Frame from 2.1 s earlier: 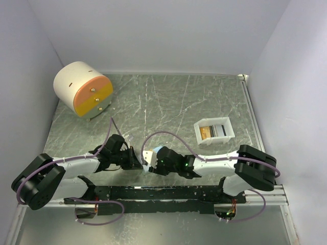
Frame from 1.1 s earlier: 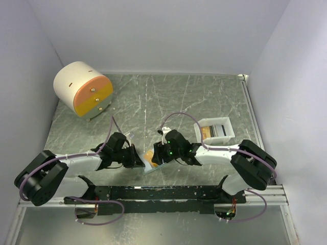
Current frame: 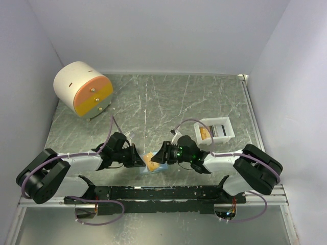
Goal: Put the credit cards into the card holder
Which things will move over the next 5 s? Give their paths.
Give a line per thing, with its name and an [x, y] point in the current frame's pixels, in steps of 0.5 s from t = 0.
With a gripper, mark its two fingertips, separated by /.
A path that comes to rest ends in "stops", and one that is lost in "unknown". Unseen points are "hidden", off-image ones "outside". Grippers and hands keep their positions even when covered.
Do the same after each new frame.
robot's left gripper: [145, 165]/[145, 165] [145, 165]/[145, 165] [147, 165]/[147, 165] [145, 165]/[145, 165] [137, 167]/[137, 167] [140, 167]/[140, 167] [140, 168]/[140, 168] [140, 168]/[140, 168] [140, 168]/[140, 168] [140, 168]/[140, 168] [137, 155]/[144, 154]
robot's right gripper: [151, 159]/[156, 159] [151, 159]/[159, 157] [149, 160]/[156, 159] [154, 162]/[155, 162] [154, 162]/[155, 162] [155, 160]/[156, 160] [153, 157]/[159, 157] [152, 157]/[160, 157] [145, 161]/[151, 160] [144, 161]/[151, 160] [160, 138]/[170, 136]

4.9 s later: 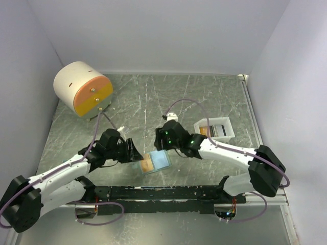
white tray of cards: [214, 131] [214, 131] [214, 131] [214, 131] [214, 131] [212, 130] [209, 130] [206, 130] [203, 129] stops
robot's left gripper: [138, 159]/[143, 158] [132, 148]/[145, 148] [130, 146]/[143, 149] [130, 145]/[143, 149] [130, 145]/[143, 149] [130, 145]/[142, 149] [133, 144]/[144, 147] stops
robot's right gripper: [155, 143]/[165, 141] [190, 123]/[200, 122] [207, 127]/[217, 125] [211, 133]/[219, 131] [218, 128]/[223, 127] [214, 128]/[220, 127] [208, 125]/[215, 130] [212, 135]/[216, 140] [208, 135]/[210, 136] [204, 130]/[213, 134] [197, 122]/[207, 119]

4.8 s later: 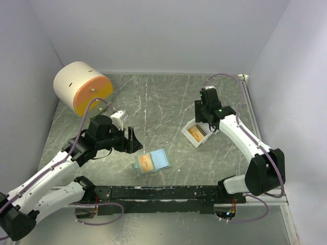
robot's right gripper: [199, 118]/[209, 118] [196, 129]/[206, 124] [195, 124]/[204, 119] [196, 125]/[201, 122] [200, 125]/[201, 124] [201, 122]/[204, 121] [197, 127]/[205, 123] [202, 122]/[203, 122] [203, 123]/[204, 122] [204, 123]/[204, 123] [204, 121]/[205, 120]

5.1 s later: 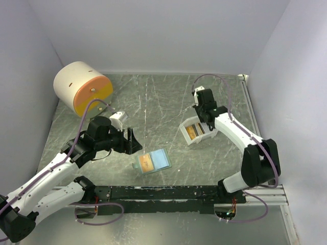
silver credit card: hidden hidden [168, 127] [157, 132] [157, 138] [153, 146] [150, 155] [148, 160] [147, 163] stops
robot's left gripper: [130, 143]/[142, 146] [132, 144]/[142, 146] [144, 142]/[150, 140] [150, 139]/[153, 136] [152, 140]/[152, 140] [148, 146]/[148, 146] [146, 156]/[146, 156] [144, 161]/[144, 161] [144, 164]/[144, 164] stops
robot's right gripper: [205, 116]/[205, 116] [199, 111]/[199, 111] [171, 123]/[171, 123] [161, 127]/[162, 126] [163, 132]/[163, 132] [167, 138]/[171, 138] [164, 150]/[170, 150] [164, 157]/[169, 156] [160, 164]/[166, 163] stops

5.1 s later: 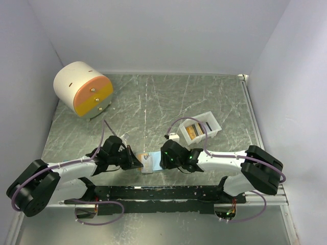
silver credit card: [147, 164] [147, 163] [147, 162] [147, 161] [148, 161] [149, 161] [150, 161] [151, 161] [153, 161] stops
robot's left gripper: [142, 165]/[142, 165] [141, 163]/[141, 163] [143, 162]/[143, 162] [142, 161]/[142, 161] [143, 162]/[143, 162] [144, 163]/[144, 163] [141, 162]/[146, 159] [143, 161]/[148, 159] [146, 161]/[150, 158] [148, 160]/[152, 157] [149, 159]/[153, 156]

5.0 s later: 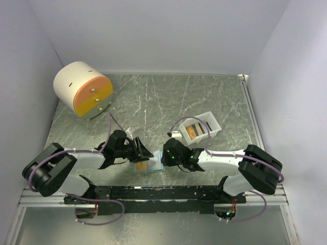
robot's left gripper: [149, 159]/[153, 156] [146, 160]/[152, 157] [150, 160]/[155, 157] [150, 158]/[156, 156] [140, 155]/[146, 153] [128, 156]/[137, 153] [133, 160]/[134, 160] [135, 161]/[136, 161] [135, 160]/[138, 159] [134, 149]/[139, 148] [133, 142]/[139, 143]
robot's right gripper: [162, 161]/[165, 160] [162, 161]/[166, 160] [162, 161]/[166, 160] [164, 161]/[168, 160] [162, 160]/[168, 160] [156, 160]/[163, 160] [152, 160]/[158, 160] [145, 159]/[150, 159] [145, 154]/[151, 152] [175, 127]/[183, 125] [191, 123]/[196, 122]

